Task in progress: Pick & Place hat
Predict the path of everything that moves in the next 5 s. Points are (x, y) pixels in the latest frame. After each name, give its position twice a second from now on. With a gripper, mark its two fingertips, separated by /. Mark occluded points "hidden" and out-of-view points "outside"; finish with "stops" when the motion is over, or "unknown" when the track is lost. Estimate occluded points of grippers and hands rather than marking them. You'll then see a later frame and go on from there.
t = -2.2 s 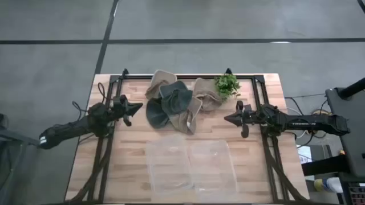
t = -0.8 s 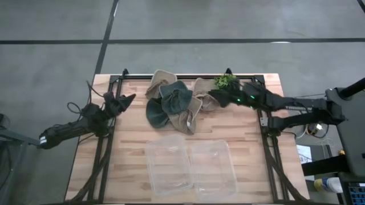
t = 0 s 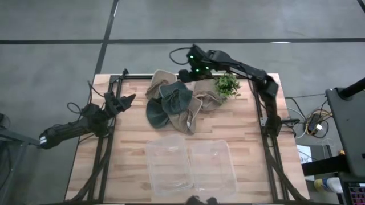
robot's right gripper: (183, 83)/(188, 82) (182, 86)/(188, 85) (183, 88)/(188, 87) (183, 90)/(186, 90) (180, 98)/(183, 96) (179, 92)/(186, 89) (181, 91)/(188, 89) (182, 89)/(188, 88) stops

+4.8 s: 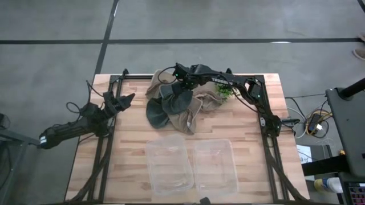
dark green cap: (176, 98) (176, 98) (177, 99) (177, 99) (177, 99) (176, 99) (174, 99) (174, 95) (173, 89) (189, 111) (199, 143)
robot's right gripper: (184, 88)/(187, 87) (185, 88)/(185, 88) (181, 86)/(181, 86) (181, 87)/(181, 87) (179, 95)/(185, 93) (180, 94)/(189, 91) (181, 92)/(184, 91) (182, 86)/(182, 86) (183, 81)/(183, 81) (199, 99)/(199, 99) (215, 137)/(215, 137)

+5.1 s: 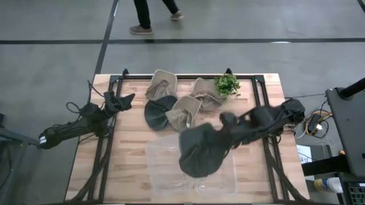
dark green cap: (201, 150) (207, 165) (212, 162) stops
robot's left gripper: (137, 95)/(137, 95) (137, 95)/(137, 95) (138, 95)/(138, 95) (138, 95)/(138, 95) (138, 95)/(138, 95) (138, 95)/(138, 95) (141, 102)/(140, 102) (145, 100)/(143, 99) (157, 99)/(161, 100) (161, 91)/(167, 94) (156, 95)/(162, 99)
robot's right gripper: (215, 144)/(215, 144) (219, 156)/(219, 156) (225, 155)/(225, 155) (223, 156)/(224, 156) (214, 156)/(221, 156) (202, 139)/(210, 138) (197, 126)/(205, 124) (195, 120)/(203, 116) stops

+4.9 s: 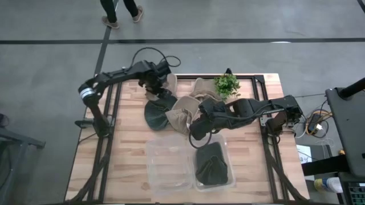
dark green cap: (159, 113) (159, 112) (157, 110) (153, 107) (150, 104) (148, 99) (148, 99) (160, 102) (172, 106) (172, 106) (170, 104)
robot's left gripper: (156, 94)/(162, 98) (158, 96)/(163, 100) (158, 97)/(163, 101) (159, 98)/(159, 98) (152, 89)/(152, 89) (145, 85)/(146, 85) (146, 84)/(146, 84) (164, 93)/(164, 93) (170, 94)/(170, 94) (171, 94)/(171, 95) (172, 83)/(172, 86)
robot's right gripper: (193, 122)/(200, 116) (192, 122)/(199, 116) (193, 122)/(199, 116) (192, 121)/(199, 115) (192, 119)/(199, 113) (192, 111)/(199, 104) (182, 100)/(187, 92) (181, 98)/(184, 89) (181, 103)/(184, 94) (181, 99)/(181, 98) (180, 98)/(180, 98)

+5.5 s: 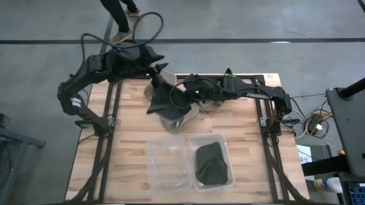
dark green cap: (167, 101) (175, 46) (179, 24) (172, 28) (179, 23) (175, 27) (169, 30) (175, 39) (180, 49) (184, 55) (189, 61)
robot's left gripper: (164, 58)/(168, 63) (156, 55)/(160, 58) (154, 52)/(158, 53) (162, 47)/(166, 48) (163, 51)/(166, 52) (162, 46)/(166, 47) (166, 48)/(167, 49) (169, 59)/(169, 59) (171, 67)/(171, 67) (174, 72)/(174, 72) (171, 68)/(173, 70)
robot's right gripper: (181, 92)/(181, 92) (195, 52)/(195, 51) (203, 32)/(203, 32) (197, 36)/(197, 36) (208, 30)/(208, 30) (202, 35)/(202, 35) (198, 39)/(198, 39) (199, 57)/(204, 51) (204, 70)/(210, 63) (202, 70)/(204, 67) (207, 71)/(208, 71)

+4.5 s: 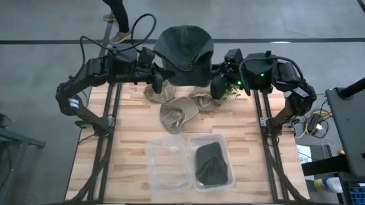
dark green cap: (184, 55) (189, 61) (204, 80) (202, 116) (203, 95) (215, 52) (217, 26) (214, 24) (211, 22) (208, 22) (206, 22)
robot's left gripper: (174, 72)/(174, 72) (171, 68)/(173, 70) (154, 45)/(159, 51) (151, 39)/(155, 46) (153, 46)/(157, 53) (154, 51)/(158, 57) (169, 52)/(172, 56) (183, 46)/(186, 52) (185, 45)/(188, 51) (180, 39)/(183, 45) (182, 42)/(183, 44)
robot's right gripper: (202, 70)/(204, 67) (207, 71)/(208, 71) (223, 82)/(223, 82) (218, 117)/(218, 117) (216, 104)/(216, 104) (225, 69)/(225, 69) (224, 46)/(224, 46) (221, 42)/(221, 42) (219, 40)/(219, 40) (219, 37)/(219, 37) (214, 39)/(214, 39)

